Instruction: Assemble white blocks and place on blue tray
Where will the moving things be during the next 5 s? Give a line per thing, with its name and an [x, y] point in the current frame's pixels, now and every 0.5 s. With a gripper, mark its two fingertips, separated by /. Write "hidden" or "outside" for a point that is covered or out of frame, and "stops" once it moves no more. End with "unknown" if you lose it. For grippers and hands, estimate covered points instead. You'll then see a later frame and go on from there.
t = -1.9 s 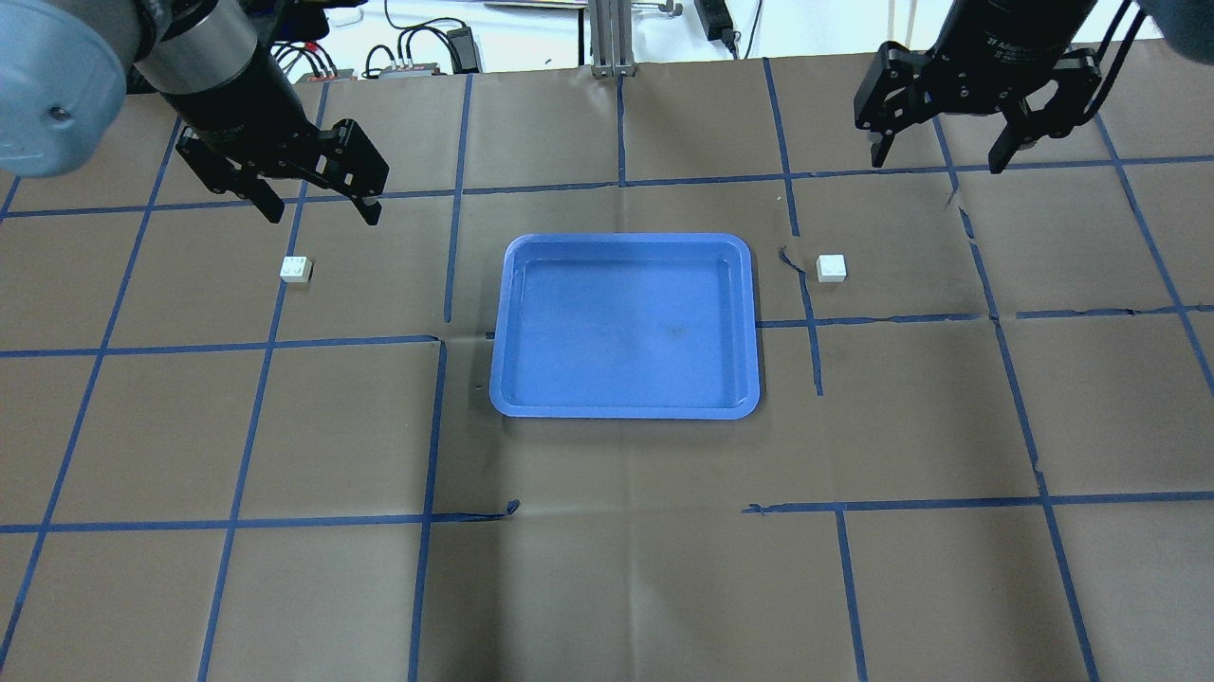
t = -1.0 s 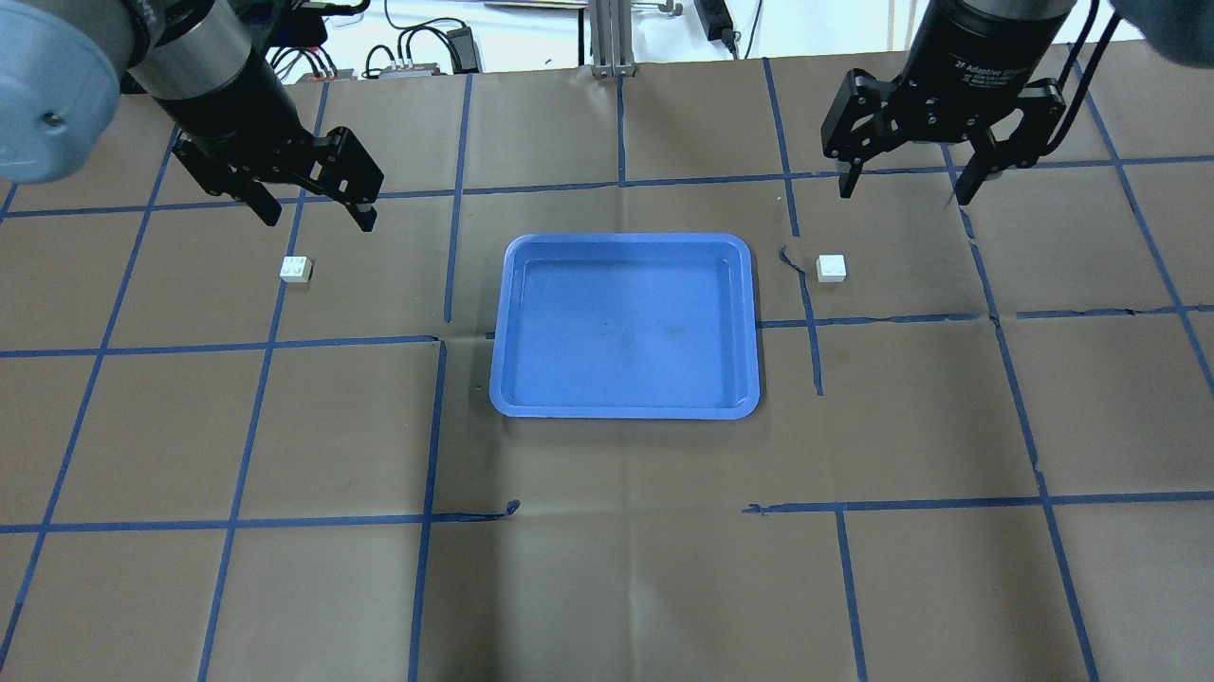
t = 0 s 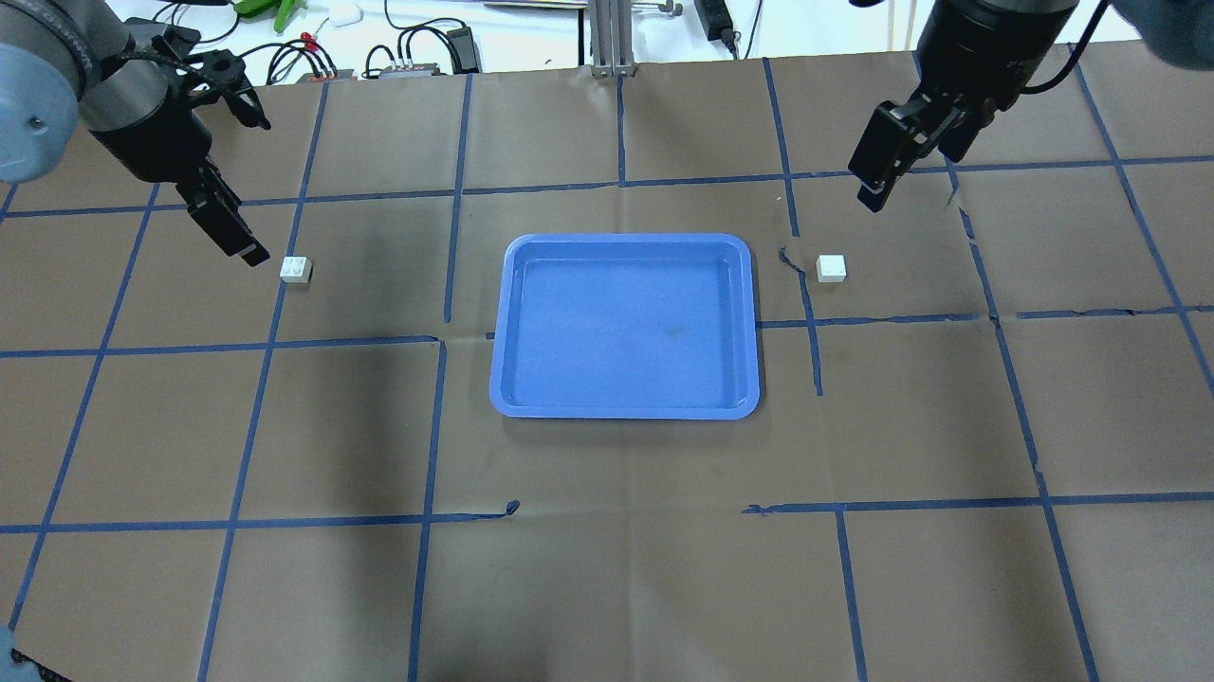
small white block: [296, 269] [296, 269] [296, 269] [296, 269] [296, 269] [296, 269] [296, 268] [296, 261] [296, 254] [414, 271] [533, 288]
small white block: [831, 269] [831, 269] [831, 269] [831, 269] [831, 269] [831, 269] [831, 269] [831, 269] [831, 269] [836, 255] [842, 241]
robot's left gripper: [235, 208]/[260, 258] [235, 199]/[234, 258] [256, 228]/[249, 283] [285, 244]/[276, 297] [293, 247]/[284, 301] [294, 250]/[286, 294] [296, 251]/[287, 295] [295, 261]/[292, 282] [300, 245]/[297, 266] [402, 230]/[399, 251] [541, 267]/[537, 289]
robot's right gripper: [871, 201]/[943, 155] [907, 191]/[925, 119] [945, 168]/[928, 99] [911, 183]/[886, 124] [881, 217]/[858, 162] [860, 253]/[845, 199] [851, 277]/[841, 224] [844, 302]/[834, 249] [844, 300]/[834, 247] [838, 288]/[832, 256] [843, 264]/[839, 243]

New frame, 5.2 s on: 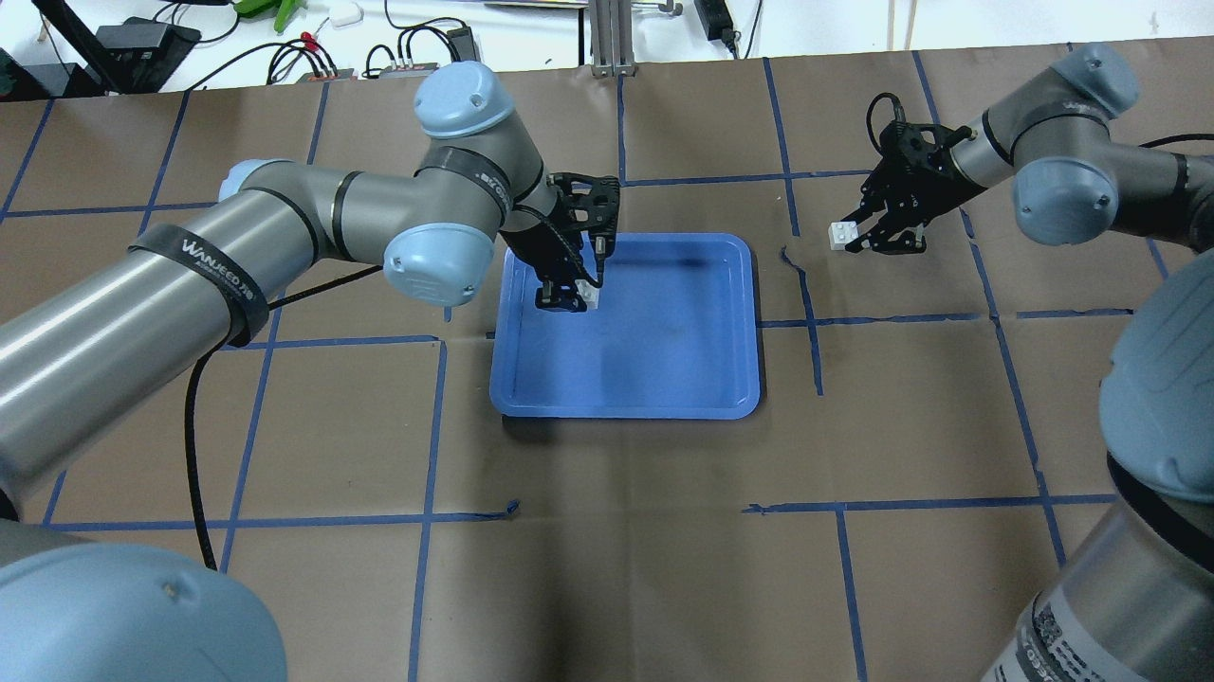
small white block: [584, 296] [612, 317] [618, 330] stops
small white block: [844, 235] [859, 197] [857, 195] [848, 207] [818, 243] [757, 287] [695, 312] [661, 321] [649, 327] [646, 331] [641, 335]
robot's left gripper: [580, 283]/[577, 306] [607, 308]/[607, 330] [614, 320]/[614, 342] [612, 319]/[613, 349] [597, 276]/[602, 336] [535, 255]/[552, 320] [460, 237]/[497, 301] [405, 241]/[472, 286] [371, 225]/[457, 245] [349, 220]/[440, 231] [348, 221]/[439, 232]
robot's right gripper: [850, 246]/[846, 224] [864, 212]/[860, 188] [863, 211]/[859, 187] [859, 214]/[854, 189] [832, 259]/[827, 235] [760, 305]/[756, 281] [694, 327]/[694, 303] [665, 334]/[665, 310] [656, 340]/[656, 317] [651, 344]/[651, 321] [646, 349]/[646, 325]

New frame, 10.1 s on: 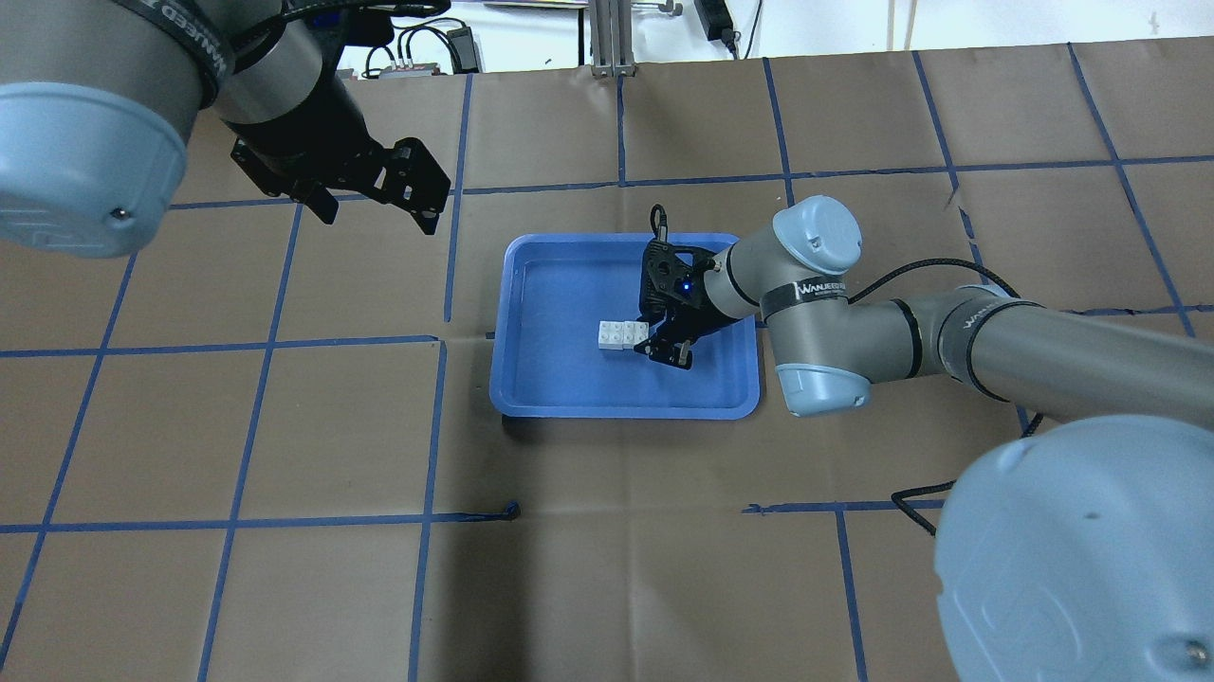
robot's right gripper: [641, 348]/[643, 325] [640, 349]/[643, 326] [640, 348]/[643, 325] [641, 358]/[645, 313] [642, 356]/[650, 297] [643, 345]/[652, 285] [648, 339]/[658, 280] [685, 322]/[697, 262] [766, 299]/[795, 239] [833, 282]/[896, 239] [857, 234]/[948, 214]

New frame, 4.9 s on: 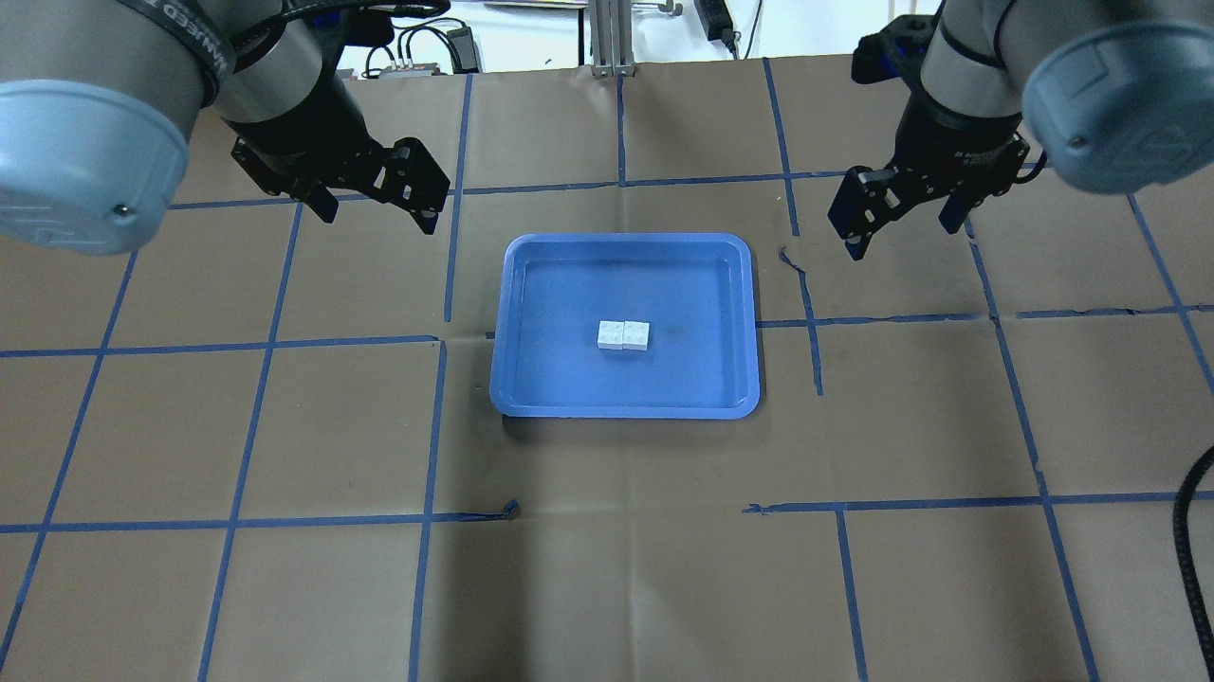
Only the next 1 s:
robot's right gripper: [854, 252]/[940, 228] [835, 190]/[932, 195] [827, 171]/[925, 194]

